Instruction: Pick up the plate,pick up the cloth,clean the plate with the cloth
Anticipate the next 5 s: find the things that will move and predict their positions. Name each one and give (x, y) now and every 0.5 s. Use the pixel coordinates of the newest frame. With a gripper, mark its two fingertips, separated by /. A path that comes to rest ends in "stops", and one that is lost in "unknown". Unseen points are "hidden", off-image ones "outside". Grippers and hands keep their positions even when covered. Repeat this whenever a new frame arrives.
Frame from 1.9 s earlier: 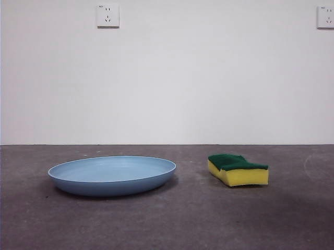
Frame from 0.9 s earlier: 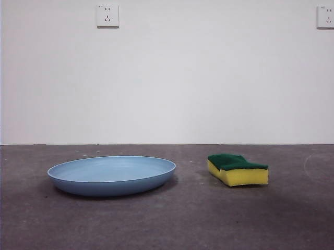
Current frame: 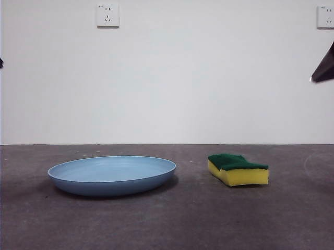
blue plate: (112, 176) (112, 176) (112, 176) (113, 176) (115, 158) (107, 118) (97, 99) (96, 103) (138, 108) (169, 101) (168, 105)
yellow and green sponge: (238, 170) (238, 170) (238, 170) (238, 170) (238, 170) (238, 170) (240, 170) (241, 162) (202, 80) (148, 90) (183, 103)
left gripper: (2, 66)/(0, 89) (40, 72)/(8, 96) (82, 125)/(44, 137) (75, 155)/(57, 159) (72, 151)/(66, 150) (65, 105)/(59, 104) (55, 86)/(50, 84) (55, 87)/(50, 85) (92, 95)/(86, 93) (119, 86)/(114, 85) (117, 88)/(111, 87)
right gripper: (311, 80)/(333, 107) (285, 87)/(329, 113) (282, 85)/(331, 114) (279, 82)/(328, 110) (269, 64)/(314, 91) (238, 85)/(278, 102) (221, 156)/(252, 155) (233, 161)/(246, 157) (200, 74)/(208, 74) (148, 83)/(157, 85) (181, 100)/(189, 100)

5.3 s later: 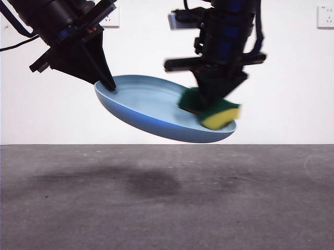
blue plate: (165, 109) (182, 87) (172, 101) (146, 124) (117, 154) (115, 175) stops
yellow and green sponge: (209, 108) (155, 99) (185, 100) (200, 76) (246, 46) (262, 22) (245, 107) (243, 162) (246, 171) stops
left gripper: (113, 90)/(108, 89) (129, 76)/(124, 77) (117, 88)/(112, 88) (96, 106)/(91, 105) (76, 134)/(68, 132) (88, 139)/(62, 140) (107, 35)/(63, 50) (99, 8)/(54, 28) (88, 17)/(53, 29) (74, 22)/(56, 25) (52, 9)/(50, 12)
right gripper: (206, 108)/(213, 106) (151, 94)/(162, 94) (183, 97)/(191, 97) (197, 74)/(206, 73) (234, 60)/(243, 57) outside (241, 105)/(249, 103) (226, 165)/(253, 158) (227, 146)/(257, 142) (234, 110)/(255, 112) outside

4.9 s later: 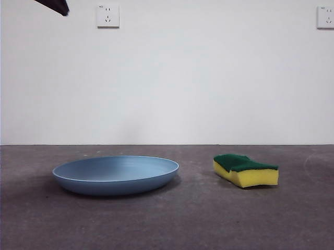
left gripper: (67, 12)/(65, 15) (14, 3)/(11, 5) outside (8, 16)/(6, 20) outside outside outside outside outside outside outside

